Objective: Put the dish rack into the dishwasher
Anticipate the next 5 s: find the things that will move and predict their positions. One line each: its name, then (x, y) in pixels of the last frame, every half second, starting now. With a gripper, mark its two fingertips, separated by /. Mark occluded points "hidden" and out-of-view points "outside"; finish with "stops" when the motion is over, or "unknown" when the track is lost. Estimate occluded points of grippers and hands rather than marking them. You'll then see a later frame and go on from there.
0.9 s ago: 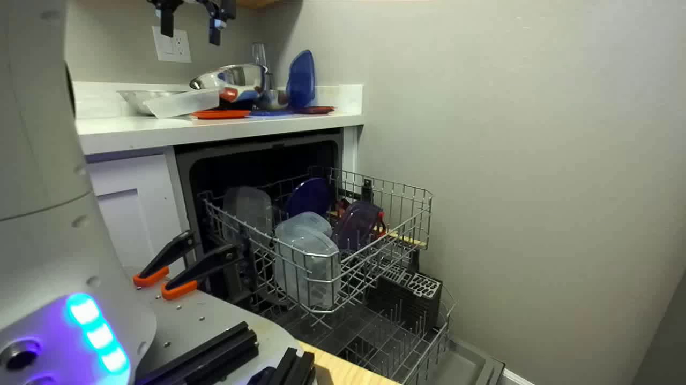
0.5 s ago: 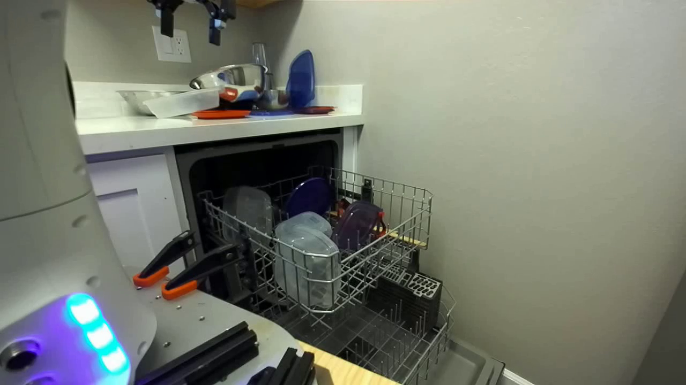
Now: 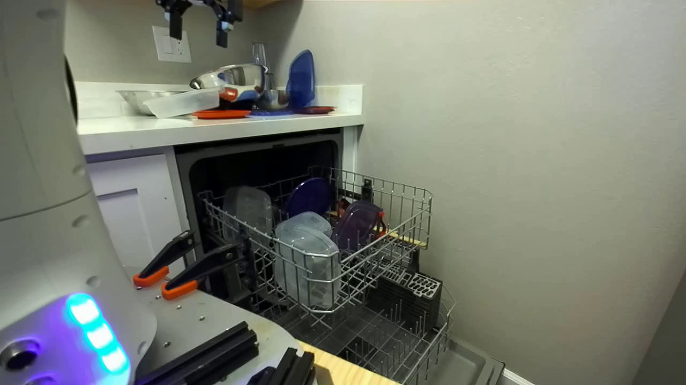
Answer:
gripper: (221, 47)/(180, 40) (273, 85)/(239, 77) (307, 135)/(278, 125) (332, 167)/(306, 157) (357, 173)/(331, 165) (360, 174)/(335, 167) (378, 202)/(359, 194) (396, 216)/(379, 210) (407, 233)/(390, 228) (408, 236)/(388, 231) (420, 236)/(390, 229)

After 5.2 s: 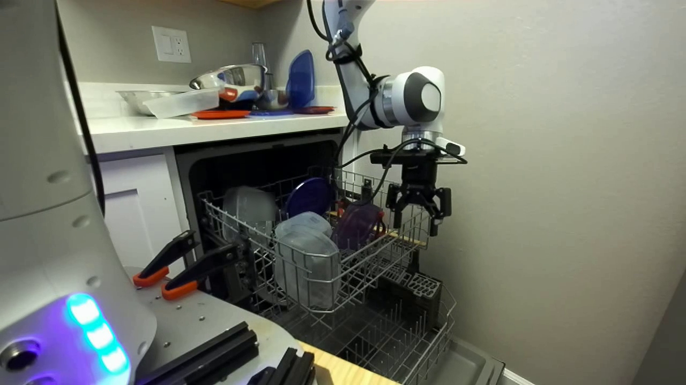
grey wire dish rack with containers: (317, 234) (317, 234) (317, 234) (312, 232) (300, 226) (289, 221) (281, 217) (274, 214) (268, 210) stops
gripper: (433, 236)/(400, 229) (448, 233)/(414, 230) (436, 242)/(407, 238) (429, 240)/(403, 234) (422, 237)/(396, 231) (391, 225)/(368, 220) (361, 210)/(341, 204) (338, 199)/(319, 194) (326, 192)/(308, 188) (326, 188)/(309, 184) (331, 175)/(313, 172)

